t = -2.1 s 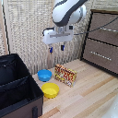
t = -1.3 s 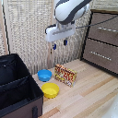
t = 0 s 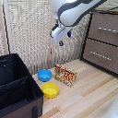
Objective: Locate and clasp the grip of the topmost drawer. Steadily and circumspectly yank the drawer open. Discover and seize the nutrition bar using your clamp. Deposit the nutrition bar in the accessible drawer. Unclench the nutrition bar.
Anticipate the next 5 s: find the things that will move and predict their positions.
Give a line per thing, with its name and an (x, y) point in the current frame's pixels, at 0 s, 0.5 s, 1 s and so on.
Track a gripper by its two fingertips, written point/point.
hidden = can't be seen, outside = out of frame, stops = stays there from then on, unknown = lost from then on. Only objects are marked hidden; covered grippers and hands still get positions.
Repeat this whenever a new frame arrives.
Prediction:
brown fabric drawer with metal handle: (107, 29) (107, 29) (107, 29) (107, 29) (107, 29) (107, 29) (107, 29) (107, 29) (106, 30) (105, 30) (103, 32)
gripper: (69, 37)/(63, 44) (70, 36)/(64, 44) (72, 35)/(66, 45) (76, 31)/(71, 42) (85, 26)/(80, 37) (95, 25)/(90, 35) (105, 25)/(100, 36) (112, 26)/(107, 37) (113, 28)/(109, 36) (112, 29)/(111, 31) (103, 33)/(102, 34)

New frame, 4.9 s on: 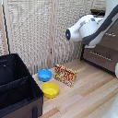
brown fabric drawer with metal handle: (104, 31) (98, 35) stops
gripper: (105, 32)/(104, 34) (95, 37)/(94, 38) (93, 36)/(91, 43) (86, 30)/(84, 41) (81, 33)/(79, 44) (77, 39)/(73, 49) (74, 43)/(68, 53) (75, 43)/(68, 52) (75, 47)/(68, 55) (76, 53)/(70, 60) (75, 60)/(70, 67)

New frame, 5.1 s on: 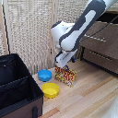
yellow and red nutrition bar box: (66, 75) (66, 75) (66, 75) (65, 75) (66, 75) (70, 66) (75, 53) (77, 36) (79, 20) (81, 5) (92, 1)
gripper: (74, 61)/(69, 68) (71, 65)/(66, 70) (72, 69)/(68, 75) (72, 72)/(69, 76) (71, 74)/(70, 75) (74, 65)/(72, 67) (80, 50)/(77, 52) (81, 34)/(78, 36) (81, 16)/(77, 18) outside/(79, 1) outside

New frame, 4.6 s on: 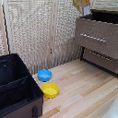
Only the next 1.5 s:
yellow and red nutrition bar box: (82, 2) (94, 1) (107, 1) (115, 0)

